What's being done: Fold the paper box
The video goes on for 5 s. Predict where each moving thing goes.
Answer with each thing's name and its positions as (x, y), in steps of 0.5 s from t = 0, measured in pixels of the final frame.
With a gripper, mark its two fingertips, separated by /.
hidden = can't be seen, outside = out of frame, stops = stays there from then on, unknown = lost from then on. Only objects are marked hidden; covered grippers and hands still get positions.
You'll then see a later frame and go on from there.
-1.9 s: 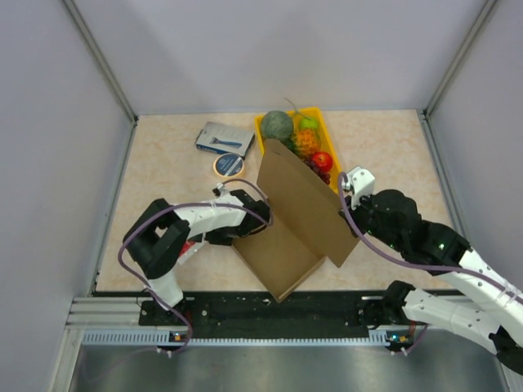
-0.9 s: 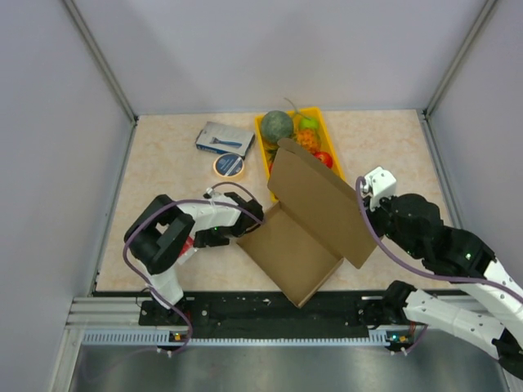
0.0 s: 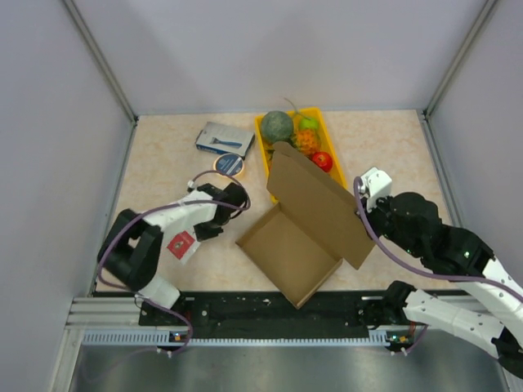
brown cardboard box: (306, 230) (284, 216) (277, 214) (278, 213) (277, 215) (271, 217) (270, 218) (269, 218) (272, 215) (276, 210) (279, 204)
red and white packet: (183, 246) (231, 238) (269, 225) (263, 235) (270, 251) (270, 251) (270, 251) (269, 251) (276, 249) (285, 247) (294, 245)
robot's left gripper: (199, 238)/(199, 238) (233, 225)/(233, 225) (268, 222)/(268, 222) (255, 226)/(255, 226) (248, 211)/(271, 212) (203, 169)/(224, 166) (223, 170)/(233, 174) (222, 165)/(231, 174) (229, 168)/(232, 173) (233, 178)/(233, 178) (227, 182)/(227, 182)
robot's right gripper: (356, 208)/(356, 208) (327, 201)/(327, 201) (320, 200)/(320, 200) (320, 201)/(320, 201) (322, 204)/(322, 204) (311, 204)/(311, 204) (307, 204)/(308, 204) (308, 202)/(308, 202) (307, 199)/(307, 199) (307, 195)/(324, 183) (332, 195)/(353, 187)

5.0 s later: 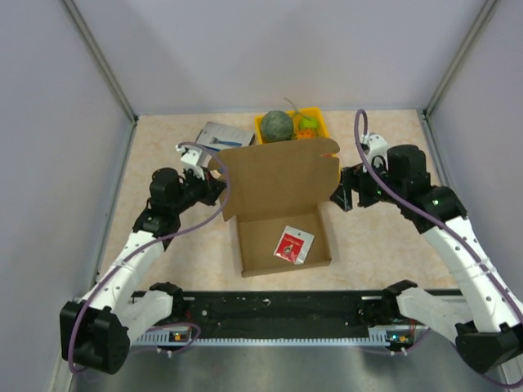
brown cardboard box: (279, 204) (279, 200) (280, 201) (280, 200) (270, 202) (270, 211) (273, 220) (277, 227) (283, 227) (279, 223) (273, 217)
red and white packet: (294, 245) (297, 239) (299, 241) (297, 240) (286, 243) (283, 250) (285, 250) (289, 248) (295, 245) (289, 241) (284, 244)
robot's left gripper: (227, 182)/(227, 182) (227, 183)/(227, 183) (227, 185)/(227, 185) (226, 184)/(226, 184) (219, 178)/(219, 178) (224, 186)/(224, 186) (223, 195)/(223, 195) (228, 200)/(228, 200) (235, 199)/(235, 199) (233, 188)/(233, 188) (228, 187)/(228, 187)
robot's right gripper: (332, 196)/(353, 187) (325, 184)/(344, 174) (322, 175)/(334, 167) (325, 165)/(328, 163) (321, 179)/(321, 179) (321, 194)/(321, 194) (315, 209)/(315, 209) (321, 217)/(321, 217) (324, 221)/(324, 221) (321, 219)/(321, 219) (316, 213)/(316, 213)

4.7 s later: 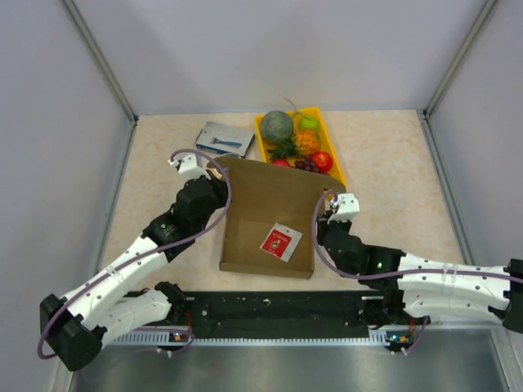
brown cardboard box: (273, 217) (273, 216) (275, 218) (277, 217) (279, 218) (279, 226) (279, 231) (283, 233) (291, 237) (284, 218) (277, 209)
red and white packet: (281, 242) (286, 245) (291, 248) (296, 243) (297, 240) (296, 246) (297, 245) (302, 246) (311, 256) (304, 237) (295, 227)
robot's left gripper: (228, 183)/(228, 183) (230, 187)/(230, 187) (230, 198)/(230, 198) (231, 194)/(231, 194) (233, 187)/(233, 187) (236, 190)/(236, 190) (235, 197)/(235, 197) (237, 200)/(237, 200) (244, 199)/(244, 199) (237, 192)/(237, 192) (224, 192)/(224, 192)
robot's right gripper: (318, 215)/(318, 215) (313, 215)/(313, 215) (313, 220)/(313, 220) (316, 215)/(316, 215) (314, 207)/(314, 207) (318, 218)/(318, 218) (318, 226)/(318, 226) (322, 230)/(322, 230) (321, 233)/(321, 233) (309, 220)/(317, 215) (327, 182)/(346, 171)

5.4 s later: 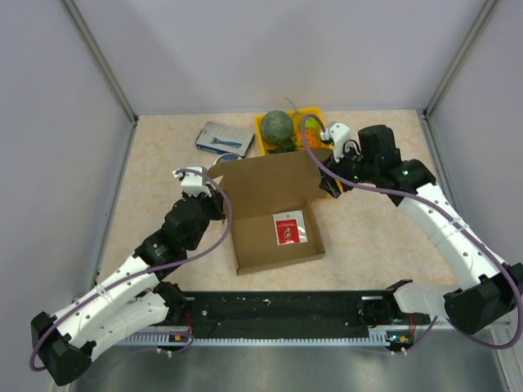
brown cardboard box: (274, 210) (274, 209) (275, 209) (275, 208) (274, 210) (272, 213) (271, 221) (271, 225) (272, 231) (266, 239) (266, 239)
red and white packet: (290, 228) (291, 228) (293, 228) (294, 228) (293, 233) (291, 236) (289, 240) (290, 239) (291, 239) (290, 246) (290, 246)
robot's left gripper: (222, 191)/(222, 191) (225, 191)/(225, 191) (225, 191)/(225, 191) (224, 190)/(224, 190) (225, 185)/(225, 185) (225, 186)/(225, 186) (226, 191)/(226, 191) (226, 195)/(226, 195) (228, 200)/(228, 200) (224, 206)/(224, 206) (224, 206)/(224, 206)
robot's right gripper: (321, 185)/(334, 171) (323, 179)/(337, 164) (321, 177)/(335, 161) (325, 173)/(327, 170) (324, 184)/(324, 184) (321, 191)/(321, 191) (321, 201)/(321, 201) (318, 205)/(318, 205) (321, 221)/(321, 221) (306, 240)/(325, 235) (332, 227)/(348, 211)

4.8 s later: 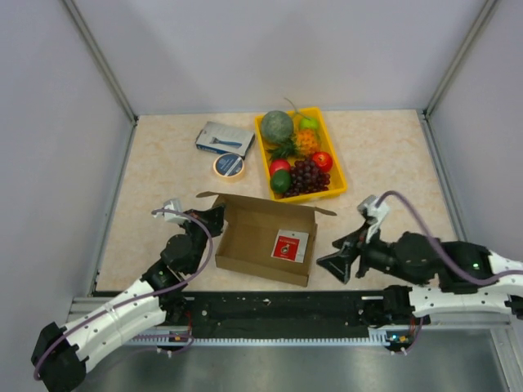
brown cardboard box: (266, 239) (266, 239) (268, 246) (270, 252) (268, 252) (265, 253) (267, 255) (276, 253) (283, 238) (282, 242) (282, 245)
robot's left gripper: (224, 206)/(224, 206) (224, 206)/(224, 206) (222, 217)/(226, 216) (216, 248)/(225, 245) (207, 230)/(217, 232) (226, 224)/(240, 224) (234, 232)/(247, 233) (241, 241)/(250, 239) (238, 239)/(248, 236) (240, 240)/(245, 238) (239, 246)/(244, 244)
robot's right gripper: (317, 259)/(332, 243) (283, 155)/(300, 153) (237, 209)/(248, 210) (240, 220)/(249, 222) (243, 241)/(254, 242) (258, 248)/(271, 245) (302, 265)/(322, 269) (304, 250)/(324, 260) (314, 233)/(336, 233) (314, 254)/(325, 256) (318, 254)/(326, 256)

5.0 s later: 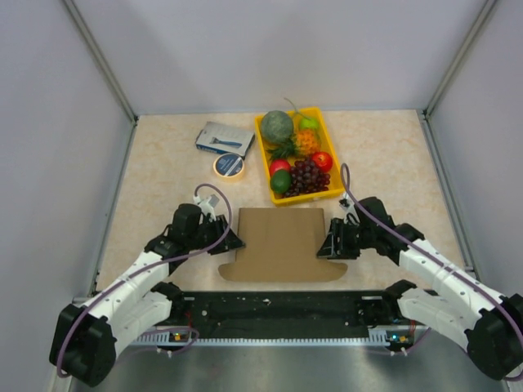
robot's left gripper: (239, 246)/(245, 244) (231, 245)/(246, 242) (235, 257)/(245, 253) (232, 256)/(244, 252) (225, 246)/(244, 241) (191, 209)/(214, 201) (191, 241)/(214, 230) (183, 237)/(204, 224) (182, 237)/(204, 224) (181, 236)/(203, 224) (180, 224)/(204, 216)
robot's right gripper: (318, 254)/(327, 256) (315, 251)/(330, 253) (316, 260)/(326, 261) (317, 256)/(327, 258) (317, 249)/(334, 250) (281, 286)/(295, 259) (286, 281)/(289, 258) (291, 277)/(293, 256) (293, 262)/(295, 251) (289, 247)/(289, 247) (290, 225)/(290, 225)

